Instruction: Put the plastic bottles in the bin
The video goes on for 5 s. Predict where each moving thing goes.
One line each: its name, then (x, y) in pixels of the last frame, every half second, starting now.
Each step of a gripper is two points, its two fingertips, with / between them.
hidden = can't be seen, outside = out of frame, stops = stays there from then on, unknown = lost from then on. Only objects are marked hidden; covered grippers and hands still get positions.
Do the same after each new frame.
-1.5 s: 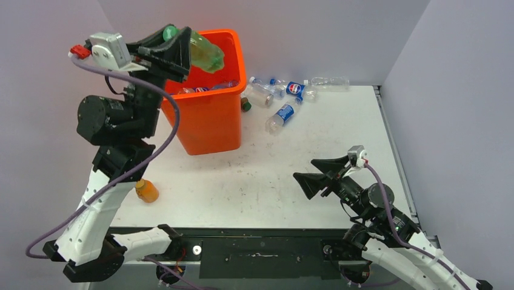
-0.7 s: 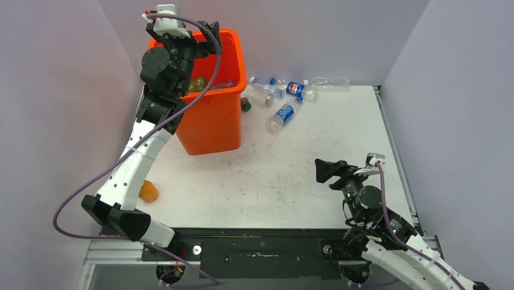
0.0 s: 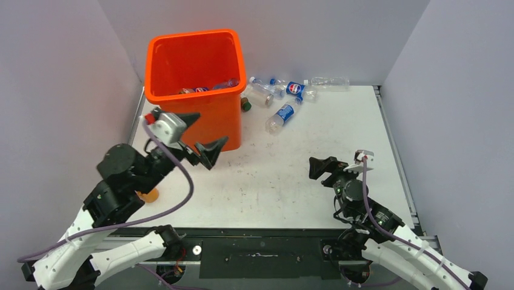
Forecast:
water bottle with blue label and blue cap: (282, 117) (282, 117) (282, 117) (282, 117) (282, 117) (284, 119) (291, 135) (283, 153) (280, 170) (273, 181) (272, 181)
robot's left gripper: (204, 114)/(230, 136) (224, 152)/(243, 174) (212, 149)/(234, 167) (208, 147)/(232, 163) (210, 147)/(233, 164) (209, 147)/(232, 164) (206, 147)/(229, 164) (214, 150)/(235, 170) (251, 145)/(265, 161) (258, 146)/(271, 161) (254, 145)/(269, 158)
robot's right gripper: (311, 158)/(332, 163) (298, 156)/(319, 161) (292, 141)/(307, 152) (281, 118)/(293, 129) (276, 110)/(288, 122) (278, 114)/(287, 122) (287, 135)/(295, 141) (278, 164)/(288, 161) (277, 185)/(284, 176) (269, 197)/(275, 186) (271, 195)/(277, 184)

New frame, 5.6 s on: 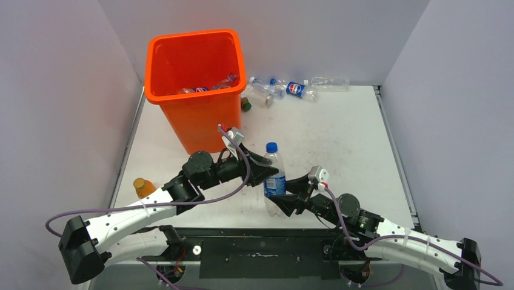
water bottle with blue label and blue cap: (274, 179) (274, 180) (272, 177) (276, 176) (272, 176) (268, 175) (232, 110) (200, 51) (209, 63) (205, 74) (198, 82)
robot's left gripper: (273, 163)/(278, 170) (273, 164)/(276, 171) (266, 159)/(275, 179) (252, 137)/(268, 151) (270, 150)/(277, 155) (262, 146)/(267, 151) (207, 82)/(217, 89) (179, 10)/(190, 10) (193, 38)/(201, 37) (201, 53)/(212, 52) (198, 45)/(228, 45)
robot's right gripper: (269, 195)/(276, 183) (263, 196)/(276, 178) (264, 192)/(269, 183) (269, 190)/(276, 180) (266, 194)/(273, 183) (261, 191)/(279, 173) (282, 178)/(295, 164) (286, 174)/(305, 166) (297, 172)/(318, 172) stops

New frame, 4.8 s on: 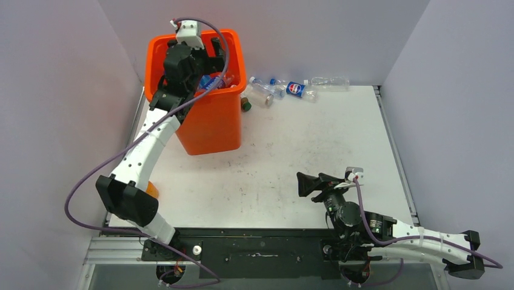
water bottle with blue label and blue cap: (202, 82) (189, 82) stops
robot's left gripper: (197, 53)/(224, 52) (204, 40)/(239, 50) (235, 114)/(257, 140) (237, 148)/(254, 174) (238, 153)/(254, 178) (231, 146)/(250, 170) (231, 146)/(250, 169) (233, 146)/(252, 170) stops
robot's right gripper: (298, 173)/(319, 173) (300, 171)/(321, 172) (297, 170)/(321, 170) (297, 141)/(315, 150) (302, 128)/(315, 141) (302, 102)/(312, 115) (318, 89)/(322, 103) (316, 85)/(320, 99) (304, 84)/(309, 97) (299, 93)/(308, 103) (306, 91)/(316, 103)

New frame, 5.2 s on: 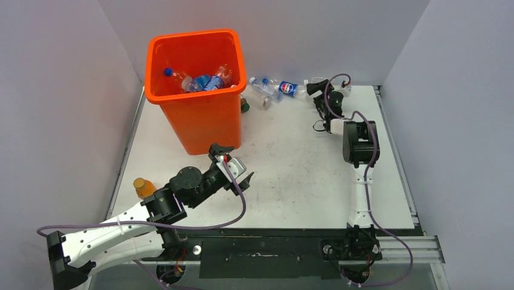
Pepsi bottle: (287, 88) (283, 94) (280, 100) (289, 108) (291, 110) (294, 122) (294, 135) (283, 149) (275, 163) (267, 167) (267, 171)
small bluish clear bottle: (266, 89) (265, 92) (264, 94) (272, 94) stops
robot's left gripper: (235, 148)/(253, 171) (236, 149)/(255, 172) (236, 149)/(254, 173) (236, 149)/(254, 174) (236, 149)/(254, 173) (236, 150)/(254, 174) (231, 147)/(251, 171) (226, 144)/(248, 167) (242, 142)/(259, 164) (248, 141)/(266, 162) (246, 135)/(263, 149)
robot's right gripper: (307, 85)/(317, 97) (297, 89)/(305, 96) (290, 110)/(297, 116) (293, 113)/(308, 123) (286, 105)/(304, 111) (286, 116)/(299, 120) (287, 146)/(296, 147) (279, 173)/(286, 167) (272, 184)/(278, 174) (265, 187)/(271, 175) (266, 189)/(272, 175)

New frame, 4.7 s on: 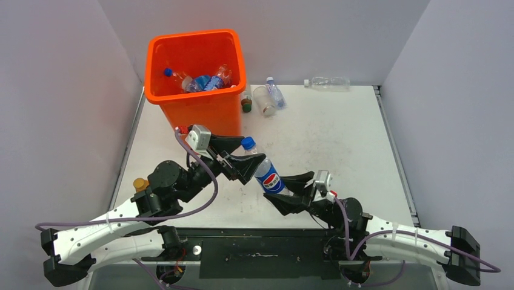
Pepsi bottle: (267, 171) (267, 171) (265, 170) (223, 122) (185, 54) (209, 56) (215, 68) (225, 80) (225, 81) (226, 81) hidden
robot's left gripper: (245, 138)/(264, 154) (258, 139)/(268, 149) (264, 143)/(270, 149) (204, 100)/(215, 109) (170, 19)/(185, 21) (198, 22)/(208, 21) (198, 38)/(224, 35) (170, 41)/(205, 49) (195, 97)/(224, 113) (211, 65)/(242, 76) (224, 63)/(252, 75)
robot's right gripper: (265, 191)/(271, 178) (265, 189)/(272, 175) (260, 194)/(273, 168) (278, 176)/(293, 160) (289, 167)/(309, 163) (286, 176)/(308, 175) (286, 178)/(307, 177) (283, 176)/(305, 174) (283, 166)/(306, 165) (280, 155)/(303, 153) (285, 156)/(308, 154)

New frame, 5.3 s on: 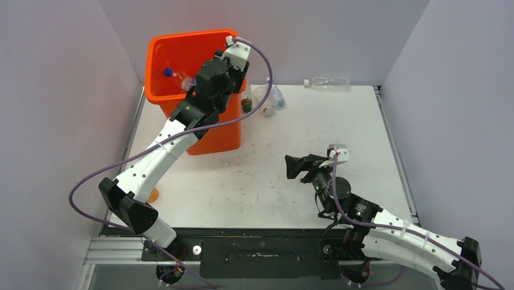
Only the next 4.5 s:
Pepsi bottle: hidden hidden hidden (188, 61) (185, 82) stops
robot's left gripper: (226, 66)/(237, 70) (171, 53)/(182, 53) (172, 56)/(182, 55) (171, 35)/(181, 33) (174, 43)/(205, 38) (231, 108)/(253, 133) (245, 153)/(257, 181) (247, 164)/(259, 189) stops
robot's right gripper: (287, 155)/(310, 154) (290, 157)/(312, 156) (288, 158)/(310, 157) (290, 158)/(312, 157) (294, 159)/(316, 158) (291, 140)/(314, 144) (317, 109)/(330, 124) (330, 98)/(335, 114) (337, 83)/(339, 98) (338, 74)/(336, 89)

